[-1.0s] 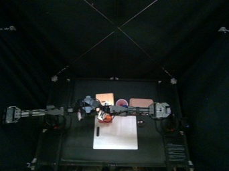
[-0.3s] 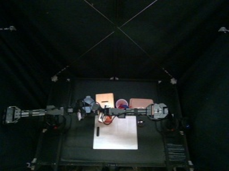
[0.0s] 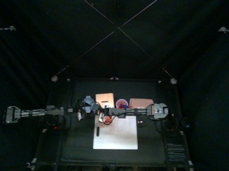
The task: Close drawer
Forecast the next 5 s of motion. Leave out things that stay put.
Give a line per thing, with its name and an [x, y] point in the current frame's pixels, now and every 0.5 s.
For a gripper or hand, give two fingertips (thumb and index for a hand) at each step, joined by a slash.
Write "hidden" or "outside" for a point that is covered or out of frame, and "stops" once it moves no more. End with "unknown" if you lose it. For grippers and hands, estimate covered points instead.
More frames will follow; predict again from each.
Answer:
hand on the left: outside outside outside outside outside outside outside [79, 170]/[79, 165] [80, 170]/[82, 164] [81, 170]/[84, 163] [81, 170]/[85, 163]
robot's left gripper: [92, 106]/[93, 114] [92, 106]/[93, 114] [93, 106]/[94, 114] [94, 107]/[94, 116] [94, 106]/[94, 114] [98, 98]/[100, 105] [104, 93]/[105, 94] [105, 89]/[106, 90] [107, 90]/[108, 92] [108, 92]/[108, 94] [108, 92]/[108, 94]
robot's right gripper: [100, 116]/[100, 115] [103, 118]/[103, 116] [112, 118]/[112, 117] [119, 120]/[119, 118] [121, 120]/[121, 118] [118, 128]/[118, 126] [115, 134]/[115, 133] [111, 134]/[111, 134] [106, 132]/[106, 132] [102, 128]/[102, 127] [104, 126]/[104, 125]

